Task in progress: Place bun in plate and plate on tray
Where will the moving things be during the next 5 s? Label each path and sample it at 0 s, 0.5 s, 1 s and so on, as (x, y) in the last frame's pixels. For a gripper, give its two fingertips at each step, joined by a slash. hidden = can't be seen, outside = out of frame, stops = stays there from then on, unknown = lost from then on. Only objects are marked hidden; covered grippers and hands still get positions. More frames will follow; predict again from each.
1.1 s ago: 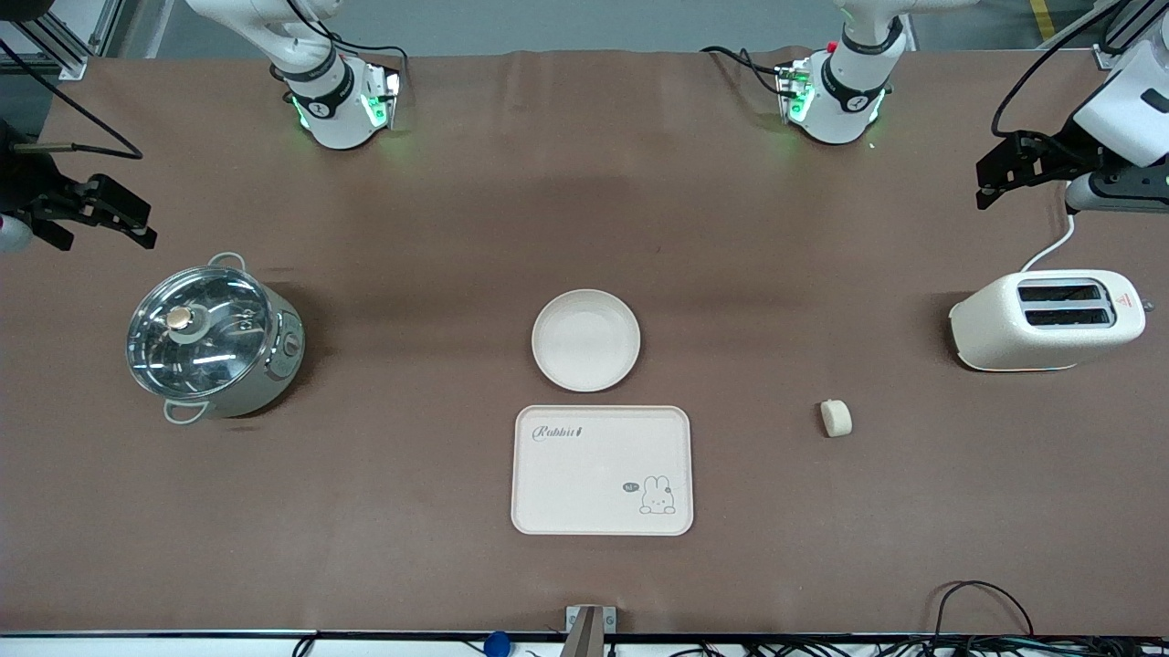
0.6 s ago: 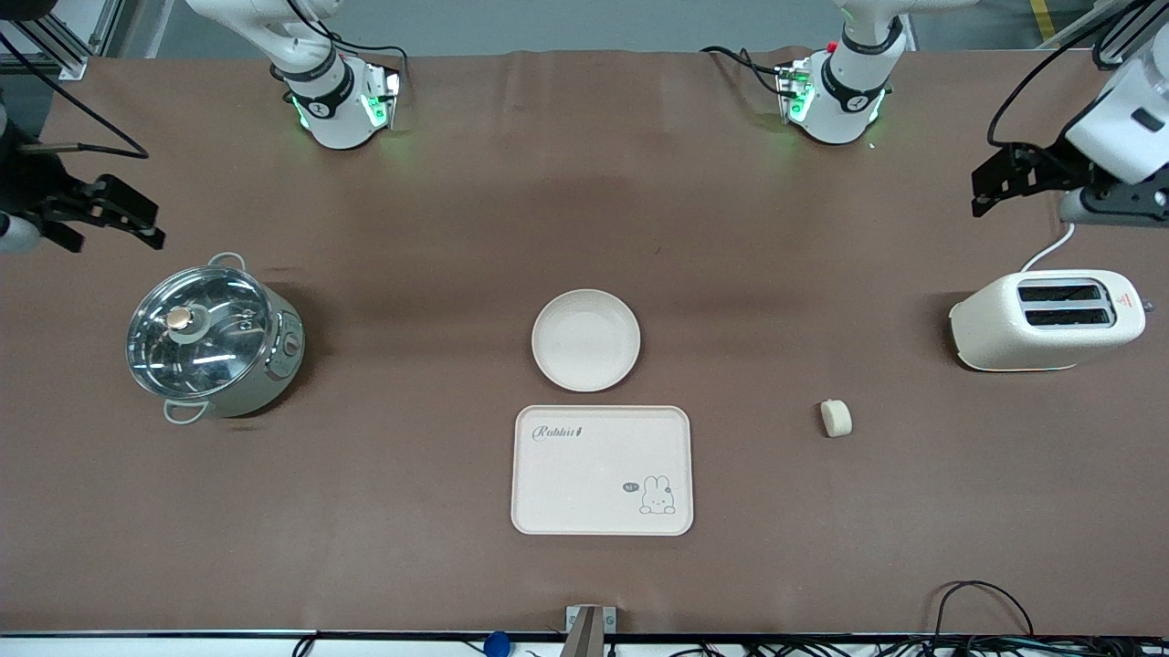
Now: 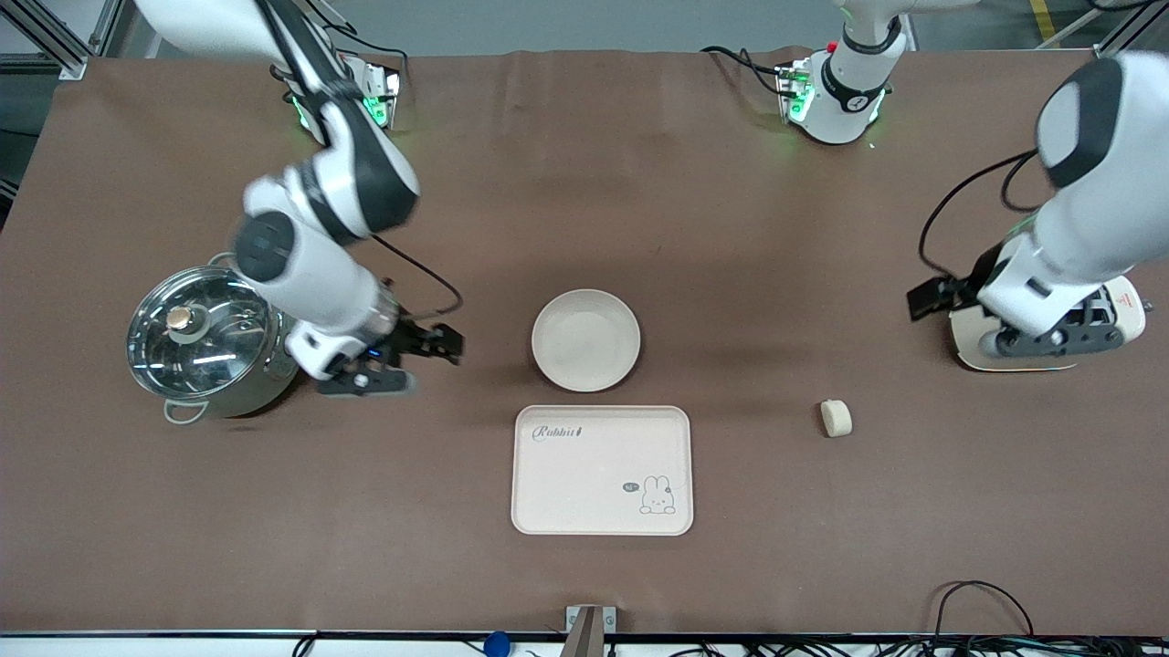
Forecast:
small white bun: (835, 418) (835, 418) (835, 418) (835, 418) (827, 417) (775, 402) (685, 369) (617, 343) (619, 341) (621, 340) (615, 401)
round cream plate: (586, 339) (586, 339) (586, 339) (586, 339) (586, 339) (586, 339) (586, 339) (586, 340) (590, 341) (593, 343) (586, 401)
robot's left gripper: (914, 316)/(980, 312) (838, 388)/(891, 379) (819, 415)/(868, 408) (815, 428)/(851, 422) (820, 430)/(841, 427) (778, 413)/(797, 408) (676, 371)/(693, 362) (613, 348)/(628, 337) (597, 351)/(619, 335) (628, 382)/(668, 353) (778, 385)/(834, 363)
robot's right gripper: (400, 363)/(454, 359) (483, 375)/(530, 369) (501, 366)/(548, 357) (501, 364)/(548, 355) (512, 356)/(558, 346) (504, 353)/(550, 344) (507, 354)/(552, 344) (512, 353)/(554, 344) (530, 351)/(539, 349) (537, 349)/(539, 349) (544, 376)/(546, 376)

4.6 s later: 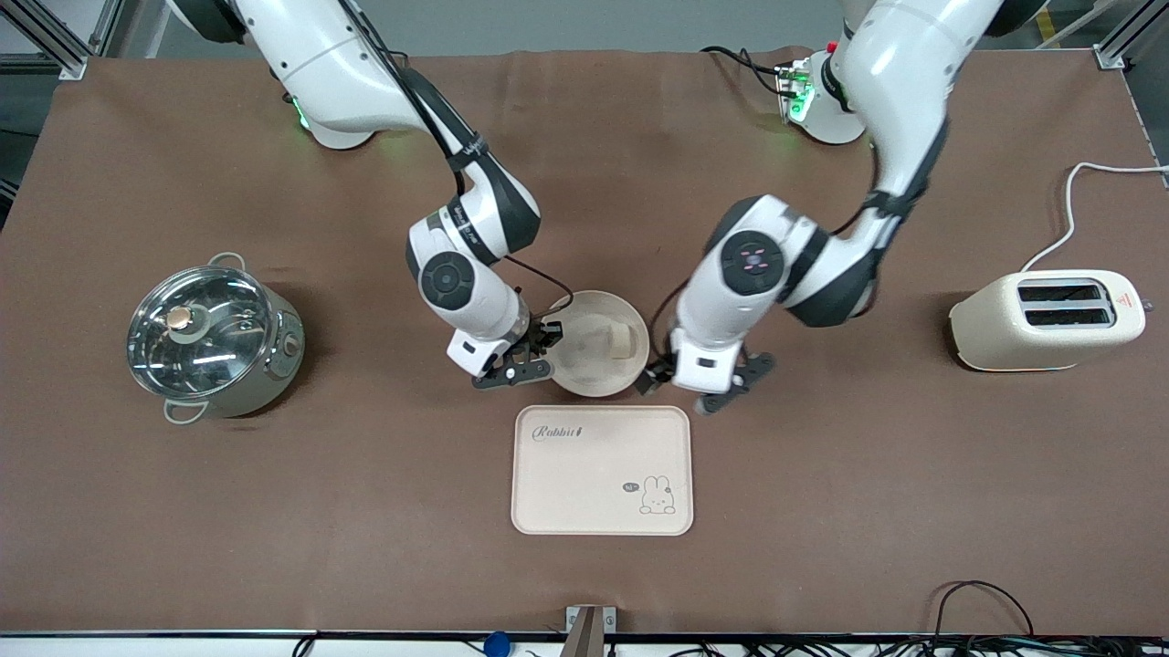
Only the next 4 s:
small white bun: (621, 339) (614, 413) (611, 468) (614, 482) stops
round cream plate: (594, 343) (585, 412) (580, 464) (583, 478) stops
robot's left gripper: (648, 388)/(690, 359) (804, 375)/(864, 356) (941, 304)/(1019, 295) (996, 249)/(1078, 246) (1006, 230)/(1088, 228) (1003, 229)/(1084, 228) (986, 216)/(1068, 218) (978, 199)/(1061, 201) (979, 205)/(1061, 207)
robot's right gripper: (539, 350)/(541, 350) (540, 390)/(543, 390) (527, 460)/(529, 460) (524, 465)/(539, 468) (501, 457)/(545, 464) (372, 442)/(424, 445) (201, 346)/(265, 352) (62, 234)/(138, 246) (42, 218)/(121, 228)

